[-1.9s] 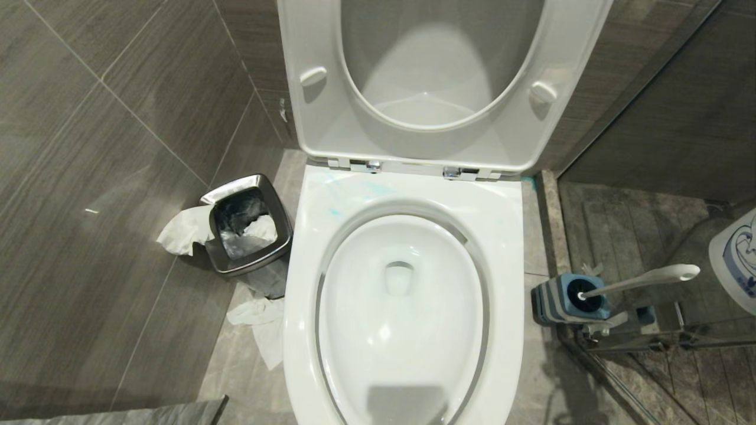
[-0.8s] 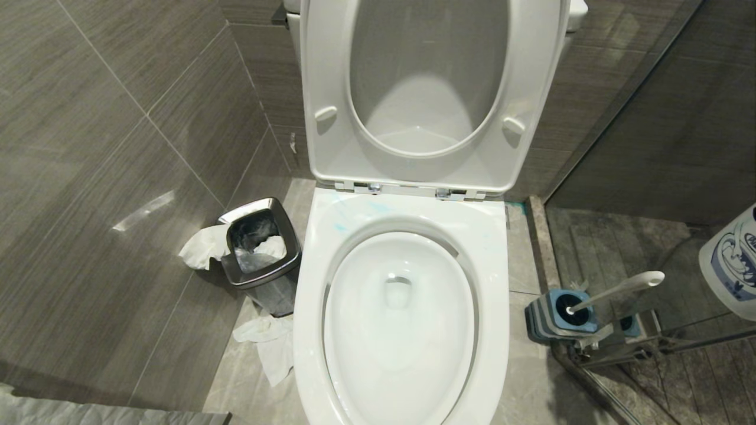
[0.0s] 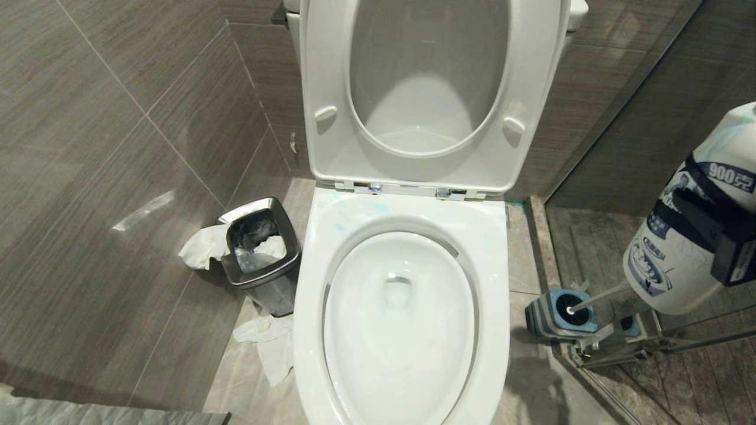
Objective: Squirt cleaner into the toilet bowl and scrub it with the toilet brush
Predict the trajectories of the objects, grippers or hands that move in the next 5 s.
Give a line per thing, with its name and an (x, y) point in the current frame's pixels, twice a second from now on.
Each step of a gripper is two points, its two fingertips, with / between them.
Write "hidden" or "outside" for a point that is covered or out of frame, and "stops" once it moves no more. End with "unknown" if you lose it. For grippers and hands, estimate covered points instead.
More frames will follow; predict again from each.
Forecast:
white cleaner bottle with orange cap: (702, 203) (644, 214) (582, 220) (557, 222) (546, 211) (542, 202) (533, 182) (524, 177) (519, 177) (521, 168) (505, 157)
robot's right gripper: (679, 190)/(734, 174) (613, 208)/(659, 186) (549, 210)/(588, 185) (539, 217)/(569, 186) (519, 207)/(539, 173) (507, 209)/(515, 174) (511, 192)/(512, 157) (507, 192)/(501, 159) (504, 193)/(494, 161) (503, 191)/(485, 163) (483, 182)/(466, 154)

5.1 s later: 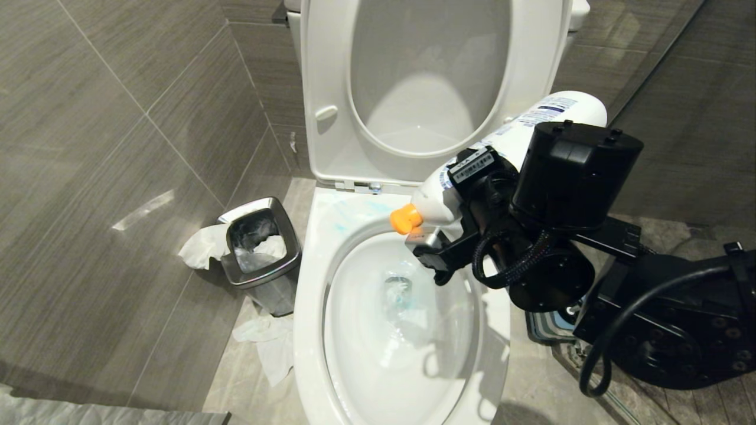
white cleaner bottle with orange cap: (503, 156) (515, 157) (533, 164) (570, 139) (606, 104) hidden hidden hidden hidden (732, 65) (730, 70)
robot's right gripper: (482, 181)/(466, 152) (484, 177)/(472, 146) (506, 180)/(512, 146) (530, 152)/(557, 114) (603, 79)/(654, 32) outside outside outside outside (729, 20)/outside outside

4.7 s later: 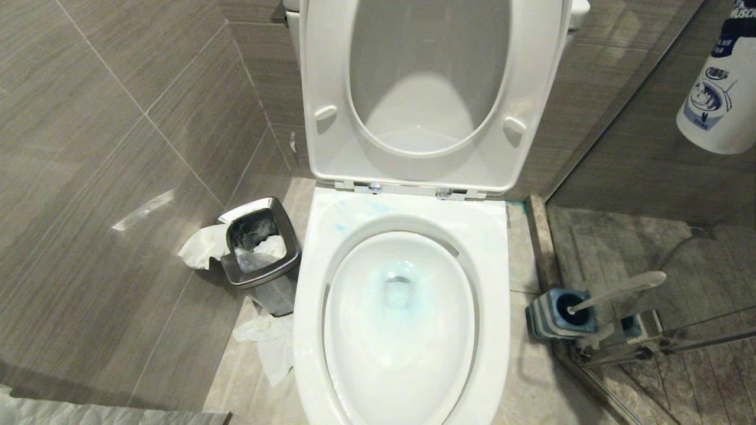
white cleaner bottle with orange cap: (732, 65) (729, 74) (724, 86) (735, 112) (737, 117) (717, 111) (677, 96) (643, 131) (609, 166) (590, 186) (587, 171)
robot's right gripper: outside (742, 22)/outside (731, 44)/outside (741, 69)/outside (744, 73)/outside (714, 78)/outside (676, 75)/(715, 73) (629, 125)/(662, 124) (600, 162)/(630, 161) (581, 174)/(609, 173) (580, 165)/(608, 164)

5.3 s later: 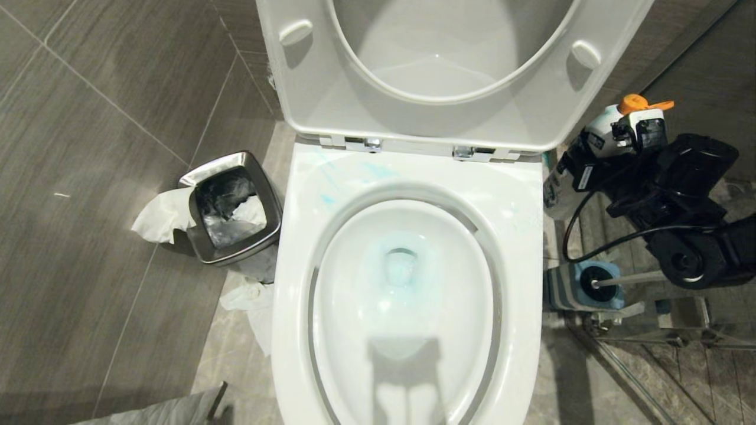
robot's right gripper: (575, 148)/(603, 146) (548, 162)/(574, 160) (543, 154)/(569, 152) (543, 135)/(569, 133) (540, 138)/(565, 136) (541, 138)/(566, 135) (542, 136)/(567, 134) stops

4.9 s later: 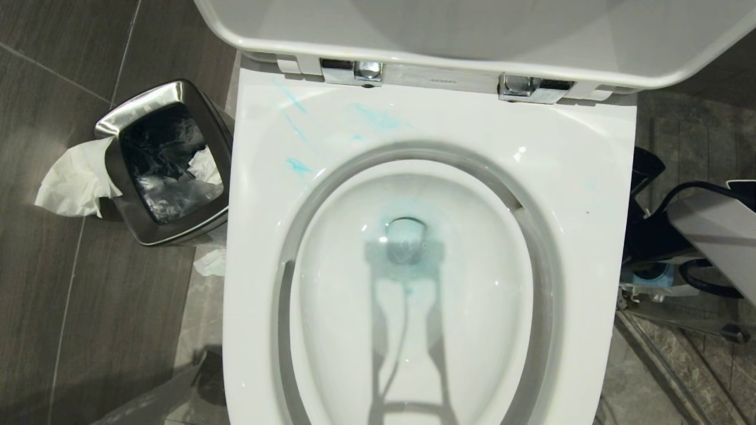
robot's right gripper: (545, 135)/(570, 132) (544, 128)/(571, 126) (536, 131)/(579, 127) (537, 143)/(587, 137) (545, 138)/(600, 132) (557, 132)/(617, 124) (578, 134)/(647, 125) (606, 130)/(667, 123) (662, 113)/(663, 112) (702, 118)/(704, 117) outside

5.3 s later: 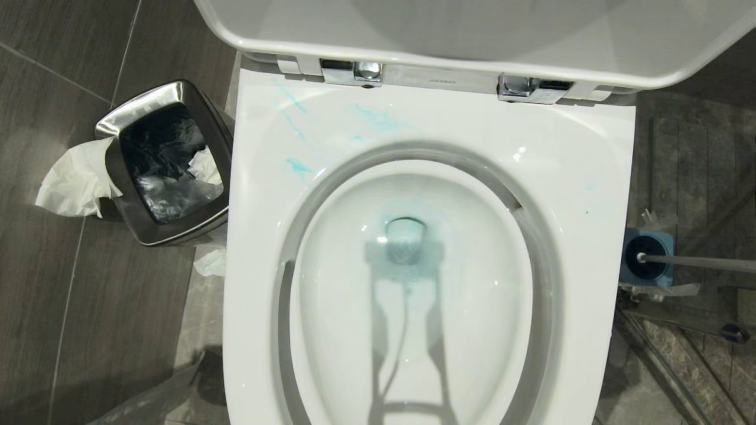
robot's right gripper: outside outside (746, 324)/(747, 324) (734, 351)/(736, 351) (703, 351)/(705, 351) (683, 320)/(685, 320) (689, 304)/(690, 304) (685, 308)/(686, 308) (686, 305)/(687, 305) (672, 304)/(699, 305) (660, 291)/(722, 296)

